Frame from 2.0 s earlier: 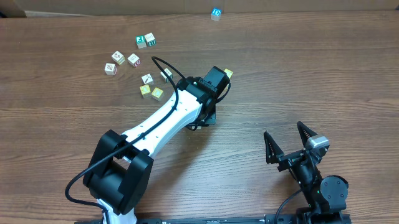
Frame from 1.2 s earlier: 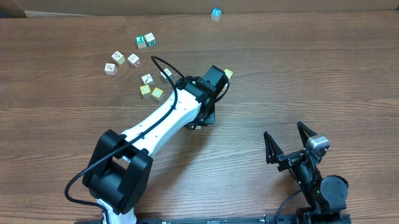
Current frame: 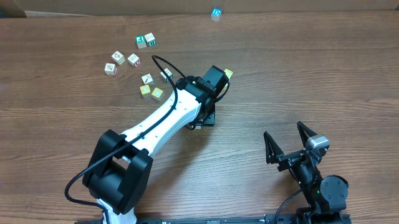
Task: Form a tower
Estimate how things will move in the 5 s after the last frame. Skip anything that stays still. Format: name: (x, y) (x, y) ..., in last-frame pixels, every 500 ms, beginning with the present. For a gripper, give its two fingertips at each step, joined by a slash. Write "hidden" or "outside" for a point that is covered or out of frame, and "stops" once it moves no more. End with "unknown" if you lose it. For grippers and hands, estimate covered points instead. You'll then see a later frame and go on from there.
robot's left gripper: (186, 119)/(205, 120) (170, 82)/(194, 79) (134, 80)/(163, 71) (132, 80)/(162, 70) (132, 80)/(162, 70) (132, 79)/(162, 69) (142, 71)/(160, 65) (150, 87)/(163, 83) (154, 91)/(167, 88) (154, 86)/(168, 85) (155, 89)/(168, 89)

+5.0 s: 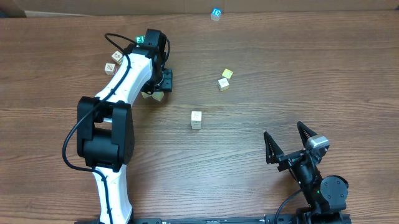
yellow-topped wooden block: (158, 95) (161, 96) (164, 97) (165, 97) (165, 97) (164, 98) (161, 92) (158, 88) (175, 99) (190, 107) hidden
robot's left gripper: (155, 89)/(168, 89) (159, 94)/(172, 94) (161, 100)/(172, 99) (162, 96)/(169, 96) (162, 96)/(169, 96) (162, 97)/(168, 97) (158, 89)/(165, 89) (154, 86)/(161, 85) (175, 97)/(182, 97) (186, 107)/(192, 107) (193, 111)/(199, 111)

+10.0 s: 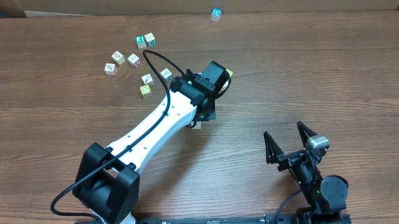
robot's left gripper: (192, 113)/(200, 113) (188, 113)/(203, 113) (185, 112)/(208, 112) (187, 118)/(206, 118) (188, 119)/(204, 119) (189, 119)/(203, 119) (191, 120)/(201, 119) (193, 119)/(200, 119) (182, 119)/(211, 119) (179, 87)/(210, 85) (134, 82)/(163, 72)

